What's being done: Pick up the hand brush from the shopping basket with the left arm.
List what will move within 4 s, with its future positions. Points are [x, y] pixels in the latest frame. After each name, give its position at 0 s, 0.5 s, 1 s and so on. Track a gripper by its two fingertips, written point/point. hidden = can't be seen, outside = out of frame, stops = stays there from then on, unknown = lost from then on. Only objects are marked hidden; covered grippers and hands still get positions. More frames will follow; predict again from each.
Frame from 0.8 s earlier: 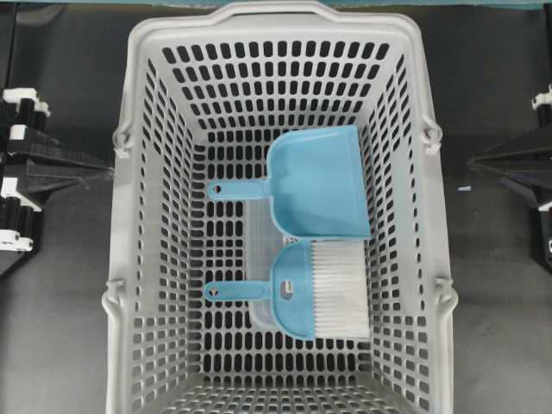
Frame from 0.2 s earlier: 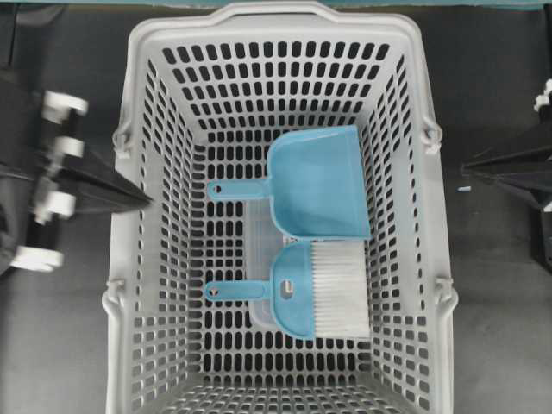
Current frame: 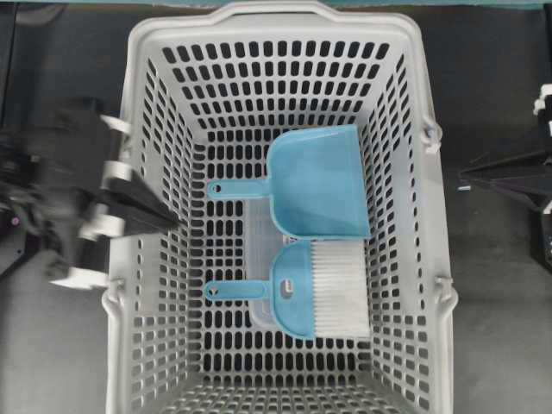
blue hand brush with white bristles: [304, 290] [304, 290] [304, 290] [304, 290] [304, 290] [303, 292] [305, 293] [310, 285] [310, 263]
left gripper: [180, 221]/[179, 225] [190, 201]/[185, 257] [220, 237]/[215, 292] [228, 250]/[226, 302] [234, 260]/[234, 308] [234, 272]/[234, 305] [230, 281]/[229, 298] [220, 271]/[218, 290] [204, 247]/[202, 270]
right gripper: [459, 173]/[459, 177] [455, 150]/[461, 203] [457, 146]/[463, 201] [456, 149]/[462, 203] stops

